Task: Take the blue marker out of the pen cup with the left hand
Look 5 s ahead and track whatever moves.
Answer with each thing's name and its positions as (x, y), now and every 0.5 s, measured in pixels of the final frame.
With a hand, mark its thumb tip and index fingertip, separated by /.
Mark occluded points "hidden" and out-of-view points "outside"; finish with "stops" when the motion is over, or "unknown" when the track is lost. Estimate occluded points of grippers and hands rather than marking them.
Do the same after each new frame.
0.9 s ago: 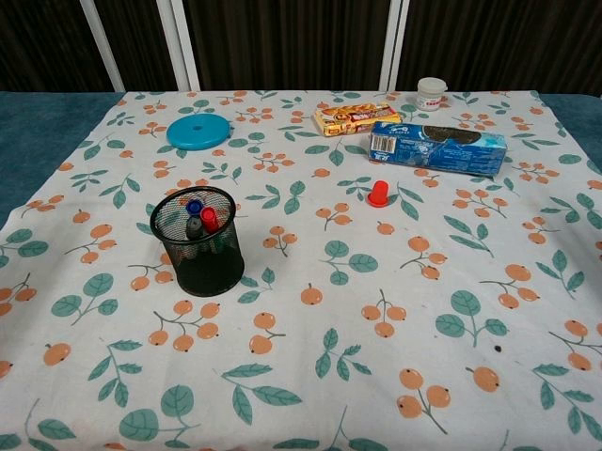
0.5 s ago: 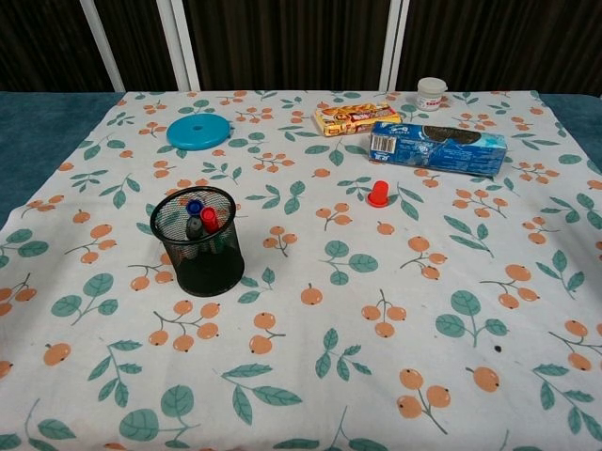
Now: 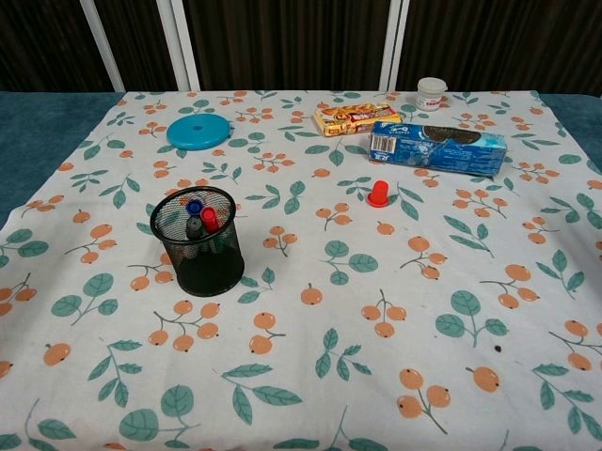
blue marker: (201, 239) (201, 239) (201, 239) (201, 239) (201, 239) (203, 239) (199, 236) (197, 231) (194, 228) (192, 218) (167, 170)
left robot hand: outside outside (77, 163)/(119, 103) (142, 187)/(174, 148) (179, 212)/(206, 184) (191, 223)/(212, 203) (193, 232)/(204, 215) (186, 225)/(195, 208) (182, 222)/(189, 206) (182, 214)/(188, 198) (159, 172)/(164, 154)

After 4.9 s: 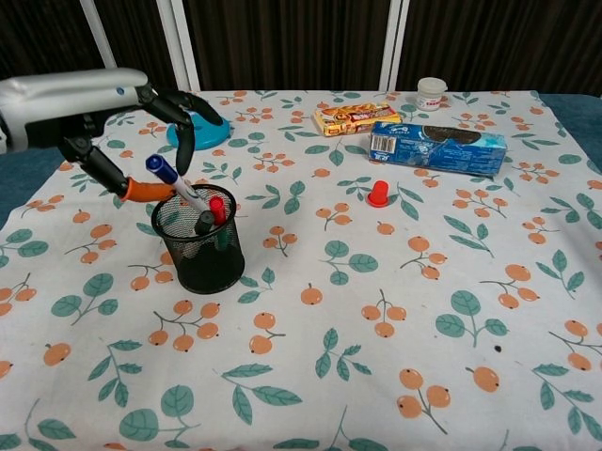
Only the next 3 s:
blue marker: (183, 189) (103, 95) (78, 114) (109, 142) (132, 219) (143, 271) (142, 270)
left robot hand: (175, 191)/(181, 174) (94, 98)/(97, 75) (69, 117)/(72, 98) (102, 145)/(106, 129) (101, 174)/(129, 134) (93, 193)/(140, 133) outside

